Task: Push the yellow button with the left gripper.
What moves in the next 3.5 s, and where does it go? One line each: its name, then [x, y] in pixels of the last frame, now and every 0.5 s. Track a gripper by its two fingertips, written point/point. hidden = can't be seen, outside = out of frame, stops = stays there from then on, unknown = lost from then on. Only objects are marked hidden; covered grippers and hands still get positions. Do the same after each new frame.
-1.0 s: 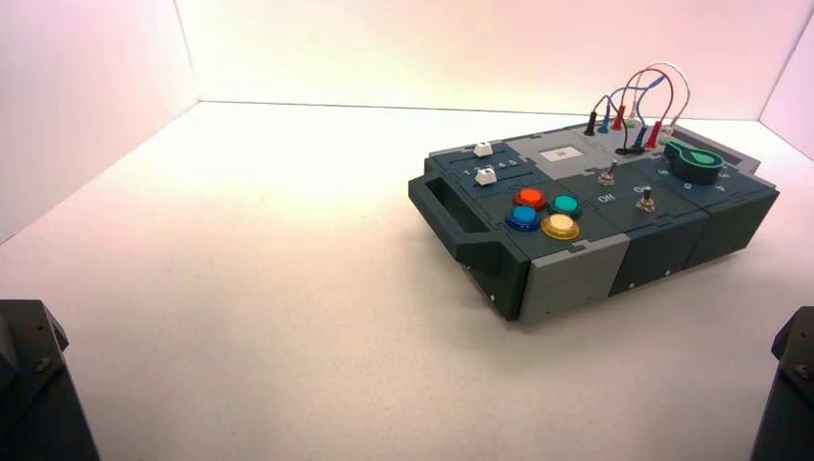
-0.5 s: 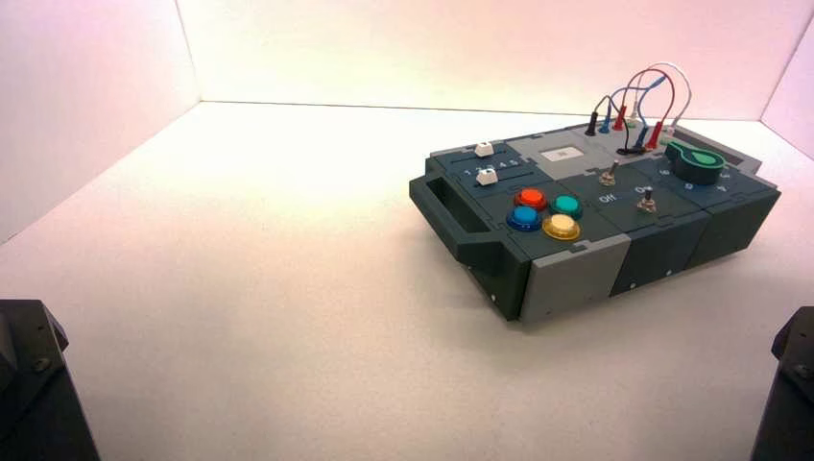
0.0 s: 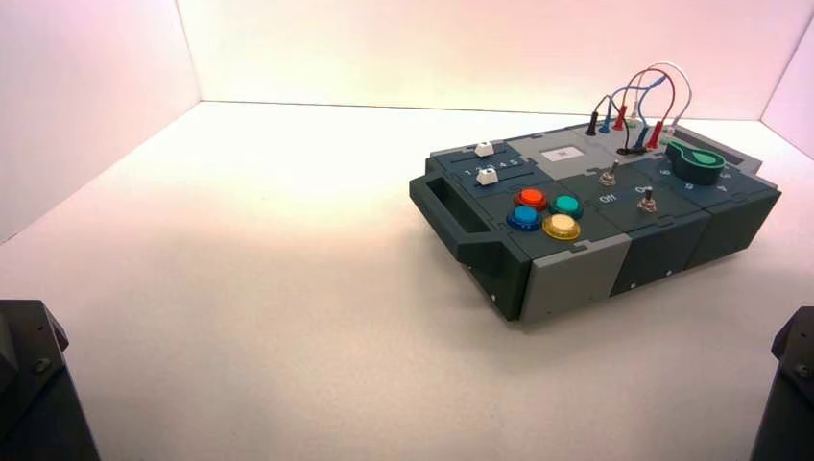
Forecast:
robot's left gripper: outside [451, 32]/[451, 32] [535, 93]/[535, 94] [552, 156]/[553, 156] [570, 174]/[570, 174] [579, 203]/[579, 204] [574, 216]/[575, 216] [576, 216]/[576, 216]

